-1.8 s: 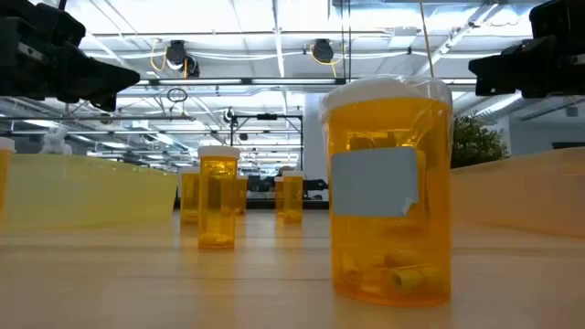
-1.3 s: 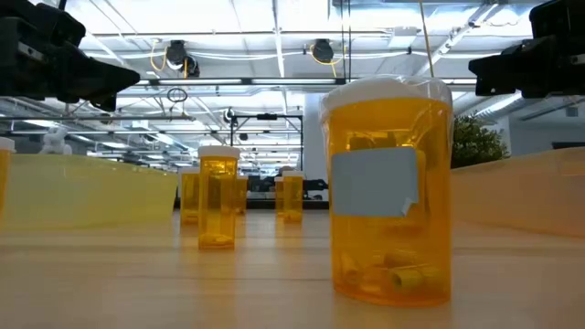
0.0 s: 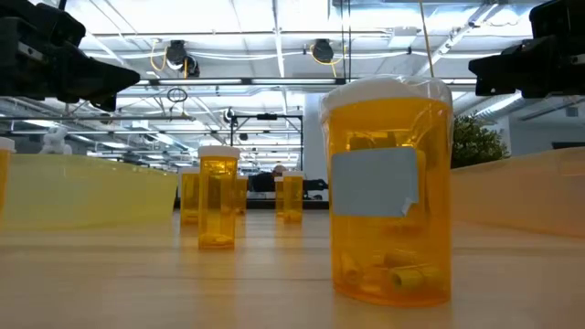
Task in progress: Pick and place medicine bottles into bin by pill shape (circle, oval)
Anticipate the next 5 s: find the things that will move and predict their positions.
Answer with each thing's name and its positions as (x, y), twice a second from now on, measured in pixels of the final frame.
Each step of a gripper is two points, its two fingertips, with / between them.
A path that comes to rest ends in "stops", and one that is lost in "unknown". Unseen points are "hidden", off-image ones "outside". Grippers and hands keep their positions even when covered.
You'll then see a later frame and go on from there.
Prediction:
robot's left gripper: (138, 78)/(135, 77) (138, 79)/(135, 77) (138, 79)/(135, 77) (138, 78)/(135, 77) (138, 71)/(136, 68) (138, 17)/(135, 14) outside outside outside outside outside
robot's right gripper: (476, 80)/(476, 80) (476, 80)/(476, 80) (476, 80)/(476, 80) (476, 80)/(476, 80) (476, 80)/(476, 80) (476, 80)/(476, 80) (476, 80)/(476, 80) (471, 82)/(471, 82) (460, 26)/(460, 26) outside outside

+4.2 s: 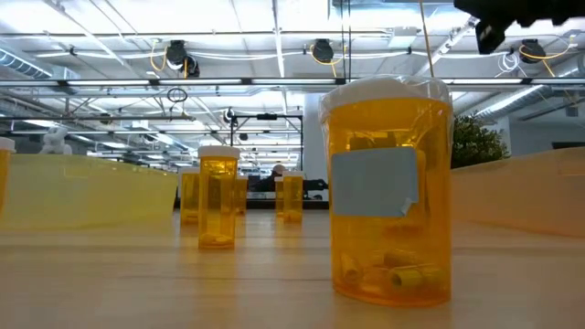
robot's left gripper: outside outside outside (195, 61)/(187, 50) (213, 100)/(201, 89) (206, 151)/(192, 149) (207, 160)/(194, 161) (202, 172)/(189, 174) (204, 172)/(193, 175) (202, 192)/(189, 198) (201, 183)/(190, 188)
robot's right gripper: (454, 1)/(454, 1) outside (422, 2)/(422, 2) (418, 39)/(418, 39) (421, 90)/(421, 90) (426, 78)/(426, 78) stops

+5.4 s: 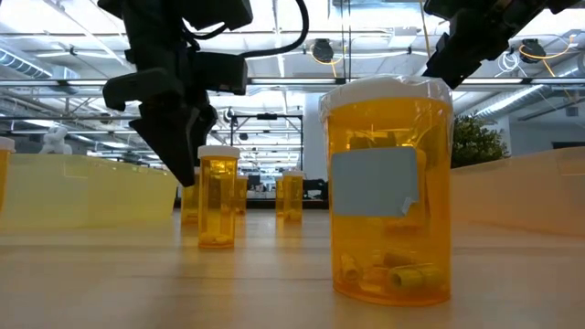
small amber pill bottle with white cap: (191, 196) (191, 193) (191, 191) (192, 168) (183, 125) (169, 93) (152, 95) (128, 147) (121, 164) (119, 174) (117, 179)
robot's left gripper: (202, 182)/(190, 186) (204, 181)/(193, 186) (202, 182)/(196, 185) (204, 156)/(197, 157) (192, 113)/(185, 114) (180, 72)/(178, 72) (148, 92)/(147, 92) (133, 141)/(131, 143) (125, 158)/(128, 161) (119, 160)/(129, 161) (113, 175)/(124, 179)
robot's right gripper: (426, 76)/(426, 76) (426, 76)/(426, 76) (426, 76)/(426, 76) (426, 77)/(426, 77) (426, 77)/(426, 77) (423, 73)/(423, 73) (424, 64)/(424, 65) (422, 62)/(422, 62) (422, 63)/(422, 63) (425, 71)/(425, 71) (421, 73)/(421, 73)

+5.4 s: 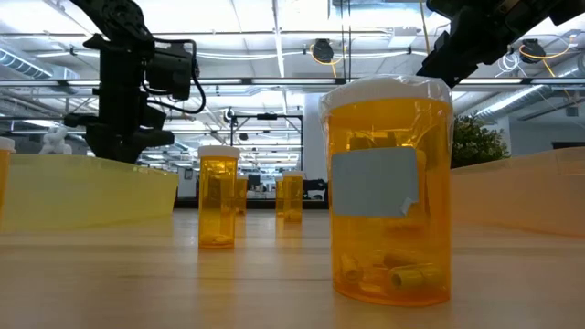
robot's left gripper: (111, 177)/(123, 181) (104, 186)/(116, 190) (98, 184)/(119, 192) (112, 170)/(130, 177) (135, 149)/(153, 154) (210, 112)/(224, 107) (226, 94)/(239, 86) (263, 103)/(272, 96) (290, 122)/(297, 116) (292, 140)/(296, 138) (295, 167)/(298, 171)
robot's right gripper: (421, 73)/(421, 73) (422, 73)/(422, 73) (422, 73)/(422, 73) (422, 73)/(422, 73) (421, 74)/(421, 74) (421, 74)/(421, 74) (417, 76)/(417, 76) (416, 80)/(416, 80) (424, 89)/(424, 89) stops

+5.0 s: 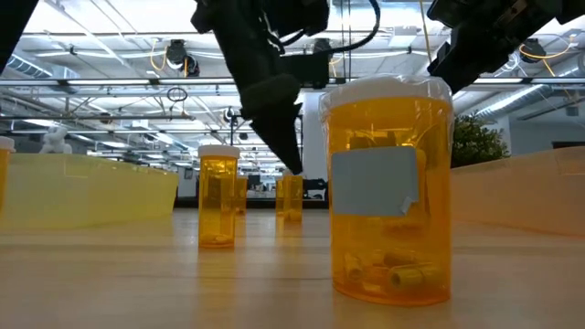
small amber pill bottle with white cap: (292, 196) (292, 196) (292, 196) (292, 196) (289, 186) (267, 137) (234, 128) (201, 118) (165, 110) (144, 129) (141, 163)
robot's left gripper: (295, 167)/(298, 171) (294, 175)/(298, 179) (297, 179)/(302, 184) (295, 181)/(297, 184) (290, 171)/(292, 173) (268, 125)/(270, 123) (230, 97)/(232, 95) (207, 105)/(207, 105) (172, 91)/(173, 92) (140, 118)/(142, 119) (141, 154)/(143, 156)
robot's right gripper: (424, 88)/(424, 88) (424, 88)/(424, 88) (424, 88)/(424, 88) (424, 88)/(424, 88) (424, 88)/(424, 88) (424, 89)/(424, 89) (423, 88)/(423, 88) (423, 87)/(423, 87) (422, 87)/(422, 87) (414, 75)/(414, 75) (413, 75)/(413, 75)

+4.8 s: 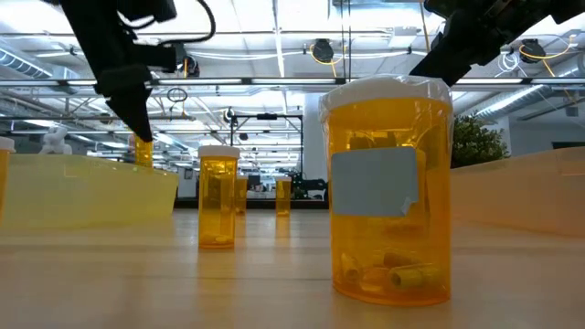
small amber pill bottle with white cap: (144, 152) (139, 174) hidden hidden hidden hidden hidden hidden hidden hidden hidden
robot's left gripper: (147, 142)/(149, 144) (144, 167)/(146, 169) (141, 174)/(143, 176) (140, 177)/(142, 180) (138, 181)/(140, 185) (142, 174)/(146, 179) (150, 153)/(155, 156) (198, 114)/(205, 111) (240, 122)/(245, 121) (280, 144)/(282, 143) (278, 158)/(283, 156)
robot's right gripper: (413, 75)/(413, 75) (416, 81)/(416, 81) (411, 82)/(411, 82) (411, 82)/(411, 82) (411, 82)/(411, 82) (411, 82)/(411, 82) (412, 83)/(412, 83) (413, 84)/(413, 84) (413, 88)/(413, 88) stops

